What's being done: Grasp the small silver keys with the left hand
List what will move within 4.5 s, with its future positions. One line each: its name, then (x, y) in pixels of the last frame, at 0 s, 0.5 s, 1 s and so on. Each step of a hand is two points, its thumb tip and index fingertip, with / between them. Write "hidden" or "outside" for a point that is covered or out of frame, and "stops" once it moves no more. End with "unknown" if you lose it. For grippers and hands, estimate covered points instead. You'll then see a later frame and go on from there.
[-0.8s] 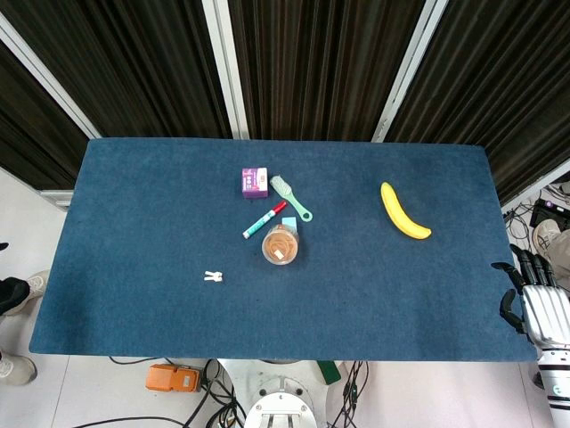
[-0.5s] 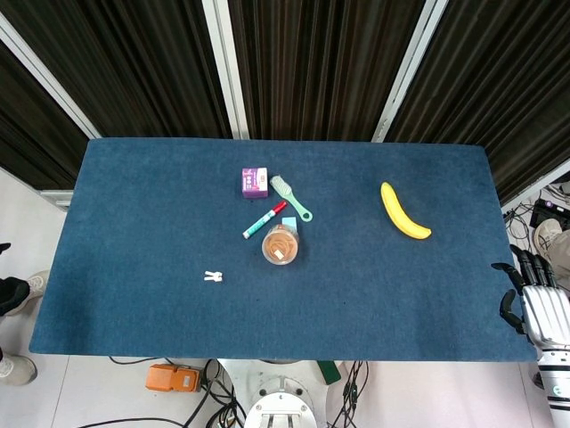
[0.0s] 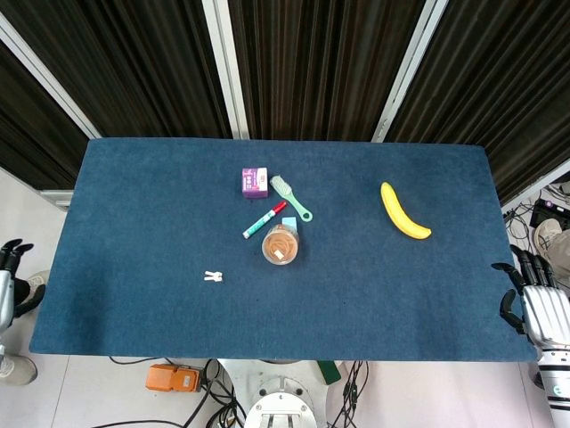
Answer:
left robot hand: (44, 285)/(33, 245) (119, 294)/(124, 259) (183, 300)/(199, 270) (210, 296)/(224, 273) (216, 291)/(227, 273) (220, 289)/(228, 274) (221, 286)/(225, 277) (219, 282)/(222, 276) (218, 278)/(219, 273) (209, 259)/(211, 255)

